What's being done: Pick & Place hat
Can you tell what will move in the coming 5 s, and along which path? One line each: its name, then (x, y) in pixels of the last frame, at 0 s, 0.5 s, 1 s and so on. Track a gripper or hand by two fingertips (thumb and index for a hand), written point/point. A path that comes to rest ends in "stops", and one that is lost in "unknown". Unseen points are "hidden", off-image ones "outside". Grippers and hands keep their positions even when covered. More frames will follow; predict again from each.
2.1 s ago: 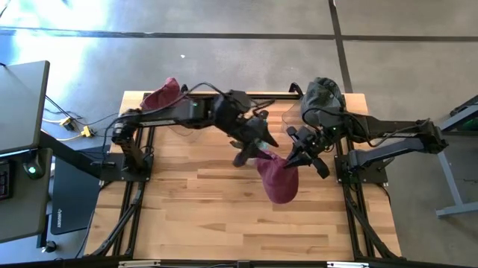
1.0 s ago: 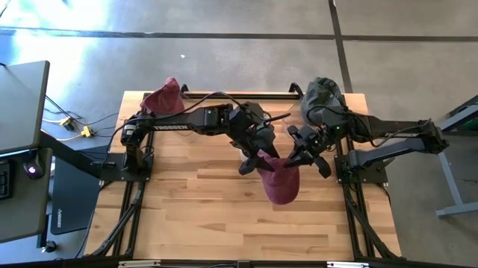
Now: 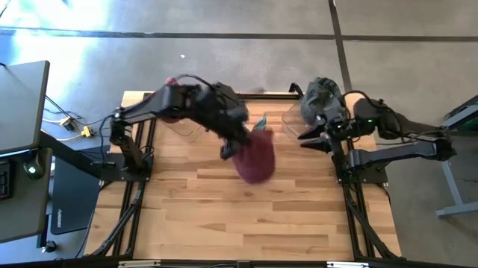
maroon baseball cap: (254, 156) (219, 136) (184, 116) (171, 109) stops
robot's left gripper: (253, 142)/(253, 143) (205, 89)/(206, 89) (187, 86)/(187, 86) (181, 98)/(181, 98) (161, 93)/(162, 94) (160, 97)/(165, 103) (178, 107)/(182, 112) (167, 111)/(167, 112) (184, 108)/(184, 108) (202, 108)/(202, 108) (206, 112)/(206, 112)
robot's right gripper: (299, 147)/(297, 141) (305, 144)/(304, 137) (306, 145)/(304, 139) (304, 140)/(304, 134) (304, 136)/(304, 131) (301, 135)/(302, 130) (301, 135)/(301, 130) (301, 135)/(301, 130) (314, 132)/(314, 127) (322, 141)/(322, 141) (304, 150)/(304, 150)

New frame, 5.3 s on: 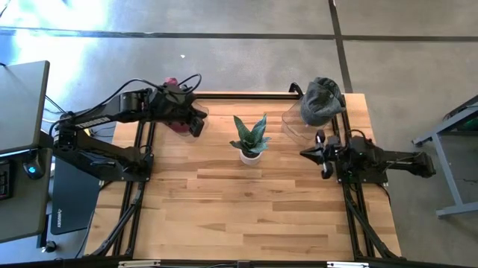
robot's left gripper: (207, 114)/(207, 114) (201, 119)/(201, 119) (188, 129)/(188, 129) (188, 135)/(188, 135) (189, 138)/(189, 138) (191, 142)/(191, 142) (190, 152)/(190, 152) (190, 155)/(190, 155) stops

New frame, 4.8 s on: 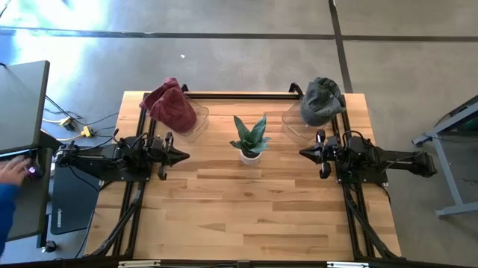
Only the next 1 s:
human hand: (5, 163)/(22, 156) (20, 157)/(32, 152) (22, 156)/(34, 152)

